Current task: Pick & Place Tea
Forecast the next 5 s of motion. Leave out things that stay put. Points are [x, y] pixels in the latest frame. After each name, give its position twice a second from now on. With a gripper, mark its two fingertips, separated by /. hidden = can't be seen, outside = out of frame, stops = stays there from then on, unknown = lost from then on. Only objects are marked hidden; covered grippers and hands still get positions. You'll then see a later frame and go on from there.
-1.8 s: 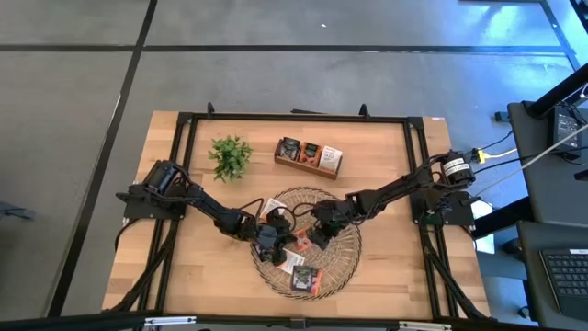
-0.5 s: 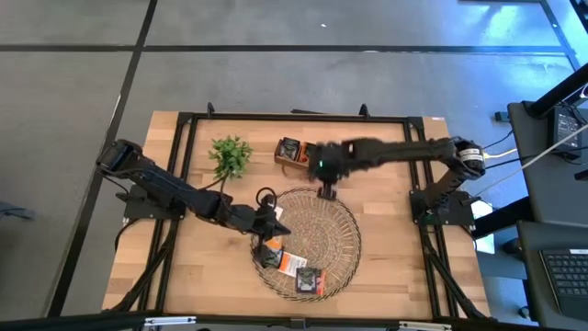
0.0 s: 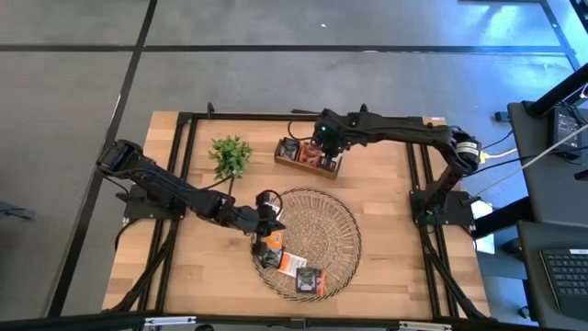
robot's left gripper: [285, 228]/[285, 228] [286, 225]/[286, 225] [285, 224]/[285, 225] [285, 224]/[285, 225] [284, 228]/[284, 228] [272, 236]/[272, 236] [265, 227]/[265, 228] stops
robot's right gripper: [323, 150]/[323, 150] [318, 153]/[318, 152] [318, 157]/[318, 156] [316, 158]/[317, 154] [313, 161]/[315, 153] [300, 201]/[300, 193] [290, 202]/[290, 194] [288, 202]/[288, 195] [280, 212]/[282, 200] [282, 217]/[284, 207] [282, 214]/[283, 209]

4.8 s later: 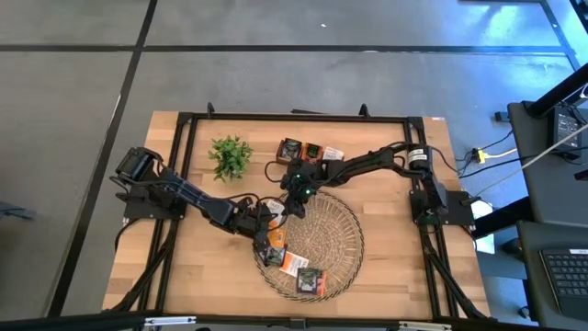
white tea bag: [275, 212] [285, 201] [295, 189] [306, 178] [318, 170] [331, 162] [334, 161] stops
robot's left gripper: [266, 225]/[266, 226] [266, 225]/[267, 225] [265, 230]/[266, 231] [275, 227]/[275, 227] [275, 225]/[276, 225] [275, 224]/[275, 225] [275, 225]/[276, 225] [275, 225]/[276, 225] [275, 225]/[276, 225] [270, 243]/[270, 243] [263, 247]/[263, 248]
robot's right gripper: [282, 215]/[283, 208] [282, 212]/[282, 209] [283, 204]/[283, 204] [318, 173]/[318, 173] [340, 158]/[340, 158] [342, 163]/[342, 163] [342, 162]/[342, 161] [342, 163]/[343, 162] [340, 166]/[344, 159] [331, 159]/[336, 149] [309, 215]/[305, 202]

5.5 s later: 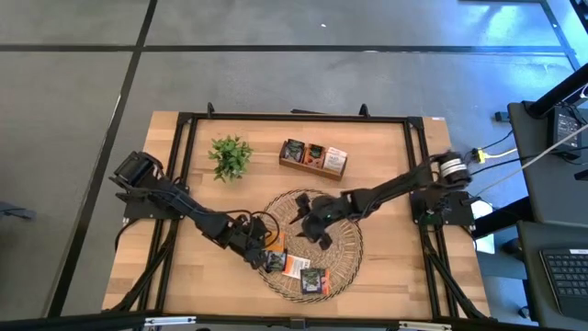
orange tea bag: [274, 242] [274, 242] [274, 241] [274, 241] [277, 235] [282, 226] [303, 215] [330, 206] [333, 204] [327, 210] [321, 215]
robot's left gripper: [264, 245]/[264, 245] [264, 244]/[264, 245] [264, 244]/[265, 244] [265, 243]/[265, 243] [265, 243]/[266, 244] [271, 238]/[271, 239] [283, 234]/[283, 235] [296, 215]/[296, 216] [300, 199]/[301, 208] [305, 198]/[306, 209] [303, 202]/[303, 213]
robot's right gripper: [297, 236]/[290, 224] [289, 241]/[281, 233] [287, 240]/[279, 233] [281, 242]/[273, 235] [278, 240]/[276, 238] [279, 234]/[278, 233] [303, 209]/[302, 208] [319, 211]/[319, 209] [322, 205]/[322, 204] [329, 206]/[329, 204] [322, 215]/[322, 213]

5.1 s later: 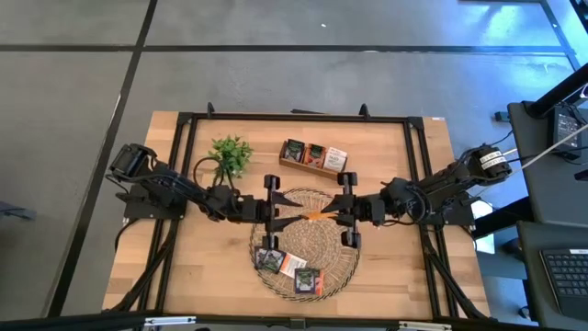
orange tea bag: [320, 216] [314, 215] [309, 215] [306, 215] [306, 215] [309, 206] [307, 207] [300, 215] stops
robot's left gripper: [302, 205]/[302, 215] [299, 206]/[299, 215] [299, 207]/[299, 214] [297, 212]/[297, 216] [297, 213]/[297, 214] [304, 205]/[304, 205] [305, 216]/[305, 217] stops
robot's right gripper: [322, 215]/[322, 213] [322, 214]/[322, 212] [310, 212]/[310, 210] [311, 212]/[311, 210] [309, 215]/[309, 211] [297, 218]/[296, 201] [322, 218]/[321, 203] [313, 219]/[312, 205] [306, 221]/[304, 208] [306, 221]/[305, 215] [305, 217]/[305, 217]

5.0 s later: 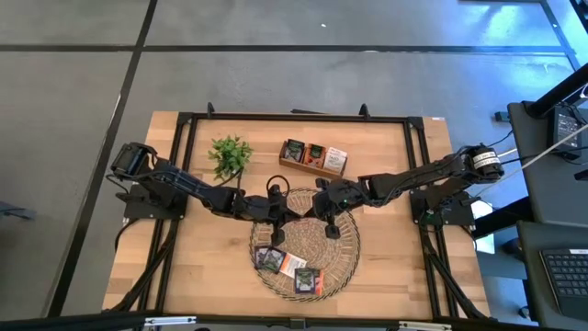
orange tea bag: [300, 218] [306, 203] [311, 186] [313, 160] stops
robot's left gripper: [301, 217]/[301, 217] [301, 217]/[301, 220] [294, 212]/[295, 219] [293, 215]/[294, 221] [293, 215]/[294, 221] [293, 215]/[294, 221] [293, 215]/[294, 221] [293, 215]/[294, 221] [291, 228]/[291, 235] [279, 256]/[278, 262] [276, 264]/[276, 264]
robot's right gripper: [305, 217]/[305, 217] [306, 216]/[306, 216] [314, 185]/[314, 185] [317, 159]/[317, 159] [317, 159]/[317, 159] [316, 163]/[316, 163] [315, 165]/[317, 160] [316, 158]/[318, 152] [314, 192]/[313, 185] [314, 217]/[312, 210] [312, 210]/[310, 203]

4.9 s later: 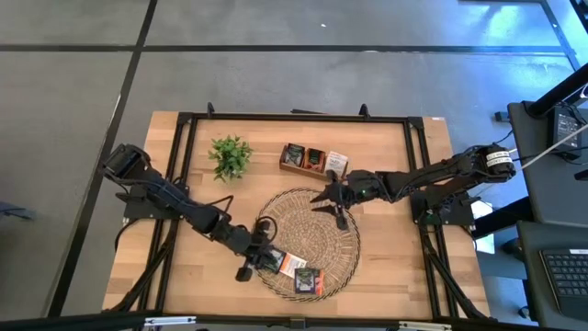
dark green tea bag: [273, 260] [273, 260] [273, 260] [272, 260] [272, 259] [271, 253] [273, 236] [274, 230] [275, 230] [275, 230] hidden
robot's left gripper: [276, 264]/[276, 264] [281, 254]/[281, 254] [280, 254]/[278, 262] [277, 259]/[273, 270] [277, 254]/[274, 263] [274, 249]/[272, 257] [275, 231]/[276, 236] [276, 223]/[277, 224] [281, 232]/[281, 233] [280, 228]/[278, 234] [276, 228]/[272, 233]
robot's right gripper: [312, 210]/[310, 203] [312, 210]/[311, 203] [312, 210]/[311, 203] [317, 230]/[315, 223] stops

